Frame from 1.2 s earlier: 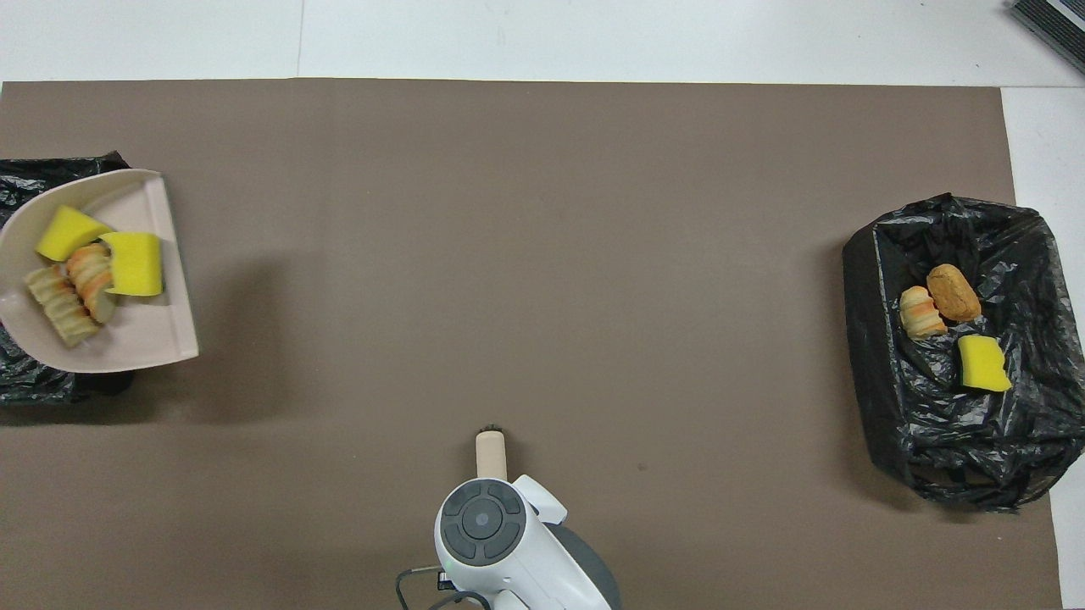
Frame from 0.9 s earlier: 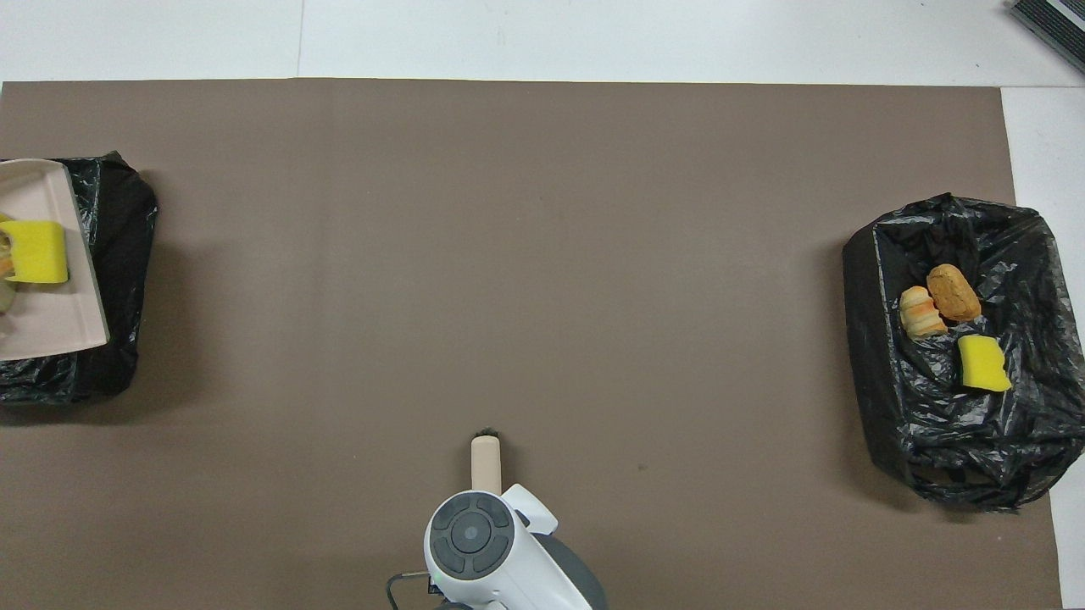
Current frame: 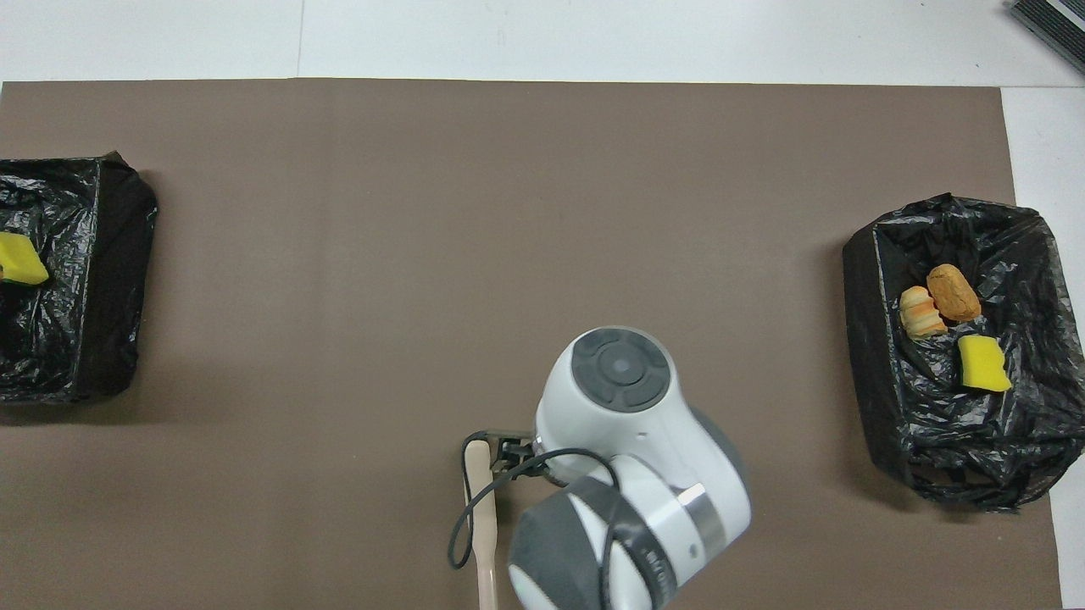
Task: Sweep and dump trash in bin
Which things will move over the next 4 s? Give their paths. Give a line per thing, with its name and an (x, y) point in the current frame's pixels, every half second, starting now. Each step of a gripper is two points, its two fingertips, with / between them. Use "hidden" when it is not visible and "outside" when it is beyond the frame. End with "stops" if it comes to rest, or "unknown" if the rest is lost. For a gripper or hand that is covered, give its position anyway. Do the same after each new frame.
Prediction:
beige dustpan: hidden hidden hidden (161, 234) (318, 231) (472, 239) (503, 264) (510, 279) (510, 280)
robot's left gripper: outside outside outside outside (256, 300)/(239, 282) (429, 335)/(407, 326) (492, 352)/(470, 349) (506, 364)/(472, 358) (429, 319)/(360, 312)
robot's right gripper: (587, 483)/(517, 474) (737, 377)/(666, 374) (816, 337)/(741, 336) (958, 279)/(877, 284) (1056, 283)/(965, 283) (1039, 288)/(945, 283) (1034, 287)/(940, 286) (1022, 289)/(930, 293) (1020, 292)/(928, 295)

